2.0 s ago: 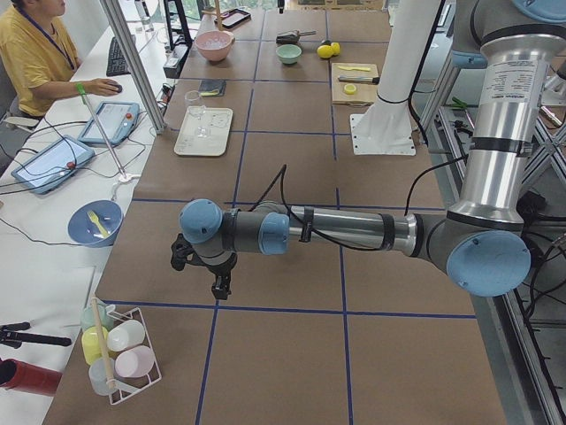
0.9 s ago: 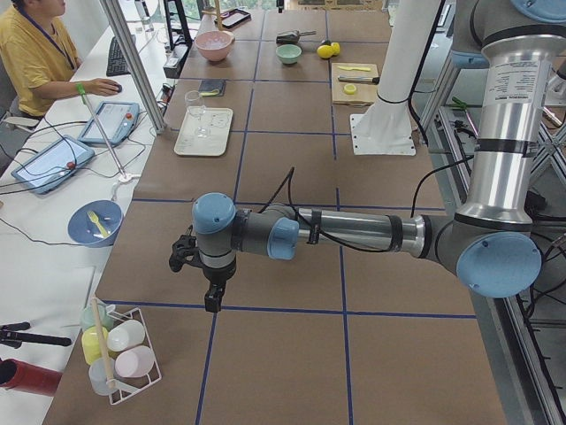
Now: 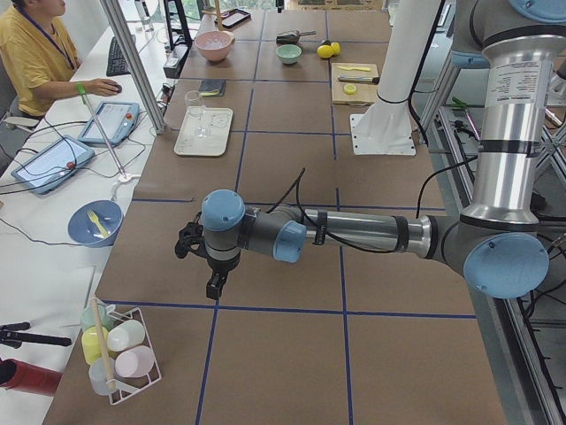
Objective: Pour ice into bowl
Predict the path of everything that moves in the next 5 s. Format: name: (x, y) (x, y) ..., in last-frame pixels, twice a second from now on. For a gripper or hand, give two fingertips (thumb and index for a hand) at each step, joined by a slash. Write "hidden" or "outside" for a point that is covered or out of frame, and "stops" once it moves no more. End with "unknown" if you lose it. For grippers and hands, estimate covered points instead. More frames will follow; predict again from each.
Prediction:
light green bowl: (288, 54) (288, 54) (288, 54) (287, 54) (283, 54) (279, 55) (277, 65) (278, 97) (280, 128) (284, 138) (287, 145)
robot's left gripper: (218, 290)/(231, 262) (221, 277)/(236, 251) (222, 276)/(236, 250) (222, 277)/(237, 251) (222, 278)/(237, 251) (222, 278)/(237, 252) (222, 277)/(237, 251) (219, 273)/(235, 247) (217, 265)/(233, 240) (227, 246)/(241, 222) (242, 229)/(251, 205)
robot's right gripper: (280, 11)/(277, 6) (284, 24)/(282, 19) (291, 40)/(289, 34) (291, 46)/(290, 41) (288, 50)/(288, 46) (286, 48)/(286, 47) (276, 54)/(276, 54) (278, 88)/(278, 88) (286, 123)/(286, 123) (291, 135)/(292, 134) (284, 131)/(289, 126)

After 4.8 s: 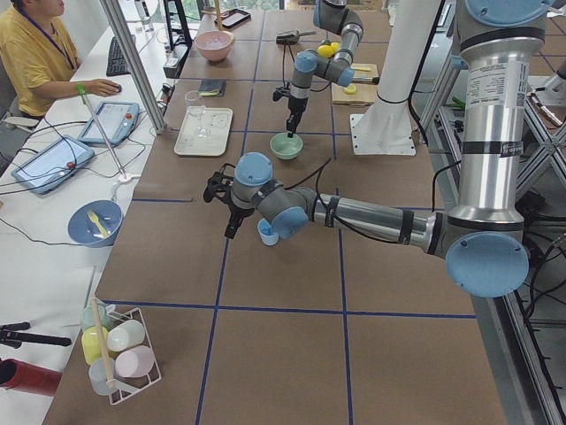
robot's left gripper: (234, 232)/(245, 208) (255, 232)/(261, 209) (270, 237)/(272, 214) (279, 233)/(280, 210) (281, 242)/(283, 221) (281, 242)/(283, 221) (280, 239)/(281, 219) (277, 244)/(279, 224) (270, 242)/(271, 222) (265, 245)/(266, 225) (260, 245)/(261, 225)
robot's right gripper: (289, 135)/(292, 132) (274, 111)/(282, 105) (268, 92)/(277, 87) (268, 91)/(276, 86) stops

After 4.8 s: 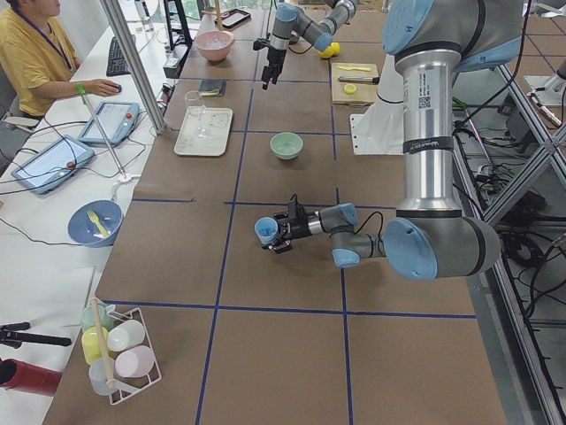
light blue cup: (266, 230) (262, 222) (258, 215) (259, 190) (263, 163) (269, 147) (273, 144) (277, 142) (281, 140) stops
robot's left gripper: (262, 246)/(263, 226) (257, 243)/(258, 225) (252, 233)/(254, 218) (251, 205)/(256, 191) (255, 171)/(262, 160) (260, 154)/(268, 148) (267, 144)/(276, 148) (271, 141)/(280, 150) (271, 134)/(280, 146) stops
robot's right gripper: (265, 88)/(274, 83) (265, 88)/(274, 83) (265, 87)/(274, 82) (265, 86)/(273, 81) (264, 85)/(273, 80) (262, 82)/(271, 77) (261, 81)/(270, 76) (261, 81)/(270, 76) (261, 80)/(270, 76) stops

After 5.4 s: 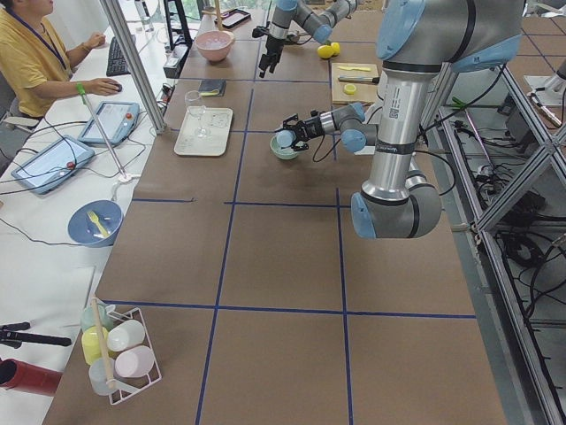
light blue cup: (285, 139) (286, 144) (287, 149) (285, 156) (282, 176) (279, 198) (279, 211) (279, 224) (280, 227) stops
hand on the right: (112, 82)/(120, 84) (112, 82)/(120, 84) (112, 82)/(120, 84) (112, 82)/(120, 84) (111, 83)/(119, 85) (110, 81)/(117, 82) (109, 75)/(116, 74) (108, 69)/(115, 67) (110, 68)/(119, 67) stops
robot's left gripper: (275, 133)/(281, 148) (275, 139)/(282, 150) (279, 152)/(285, 154) (279, 162)/(281, 155) (276, 192)/(278, 180) (272, 211)/(273, 198) (272, 229)/(272, 215) (273, 238)/(272, 223) (273, 240)/(272, 225) (275, 244)/(274, 224) (278, 243)/(277, 222)

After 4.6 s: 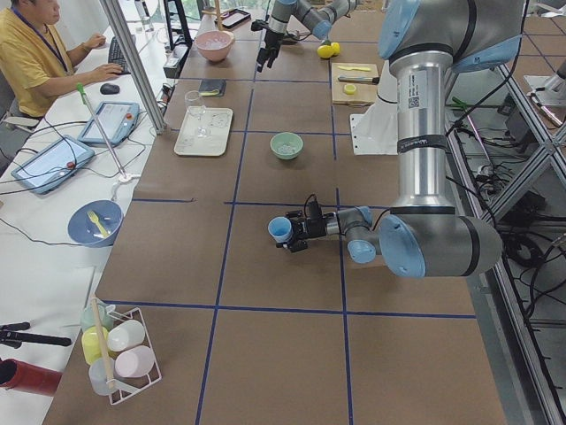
hand on the right: (113, 68)/(123, 68) (110, 69)/(119, 69) (108, 70)/(115, 70) (107, 73)/(114, 73) (108, 78)/(116, 79) (110, 82)/(118, 84) stops
robot's left gripper: (275, 245)/(274, 224) (279, 242)/(278, 222) (286, 242)/(287, 223) (292, 240)/(295, 221) (300, 238)/(306, 220) (296, 246)/(308, 230) (280, 267)/(297, 253) (258, 269)/(276, 252) (250, 262)/(268, 245) stops
robot's right gripper: (260, 71)/(269, 67) (260, 70)/(269, 66) (260, 69)/(268, 66) (261, 71)/(269, 67) (261, 72)/(270, 68) (261, 71)/(270, 67) (268, 80)/(277, 76) (277, 106)/(286, 101) (286, 127)/(293, 120) (288, 139)/(294, 131) (289, 139)/(290, 138)

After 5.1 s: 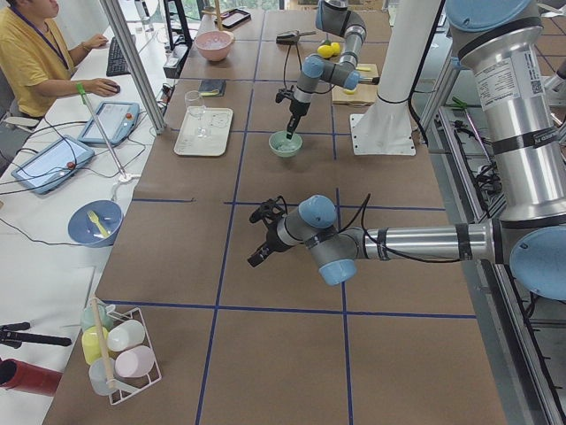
light green bowl: (285, 143) (283, 111) (282, 86) (284, 79) (286, 72) (288, 66) stops
robot's left gripper: (250, 261)/(268, 244) (250, 261)/(268, 244) (249, 260)/(267, 243) (249, 259)/(267, 242) (249, 259)/(267, 242) (249, 259)/(267, 242) (249, 259)/(267, 242) (237, 261)/(254, 240) (216, 259)/(232, 235) (239, 269)/(250, 241) (231, 279)/(245, 251)
robot's right gripper: (289, 138)/(289, 137) (284, 110)/(284, 110) (285, 79)/(285, 78) (286, 60)/(286, 60) (287, 57)/(287, 57) (289, 58)/(290, 56) (282, 45)/(285, 42) (276, 26)/(279, 22) (272, 11)/(273, 5) (275, 8)/(274, 2) (278, 9)/(278, 3)

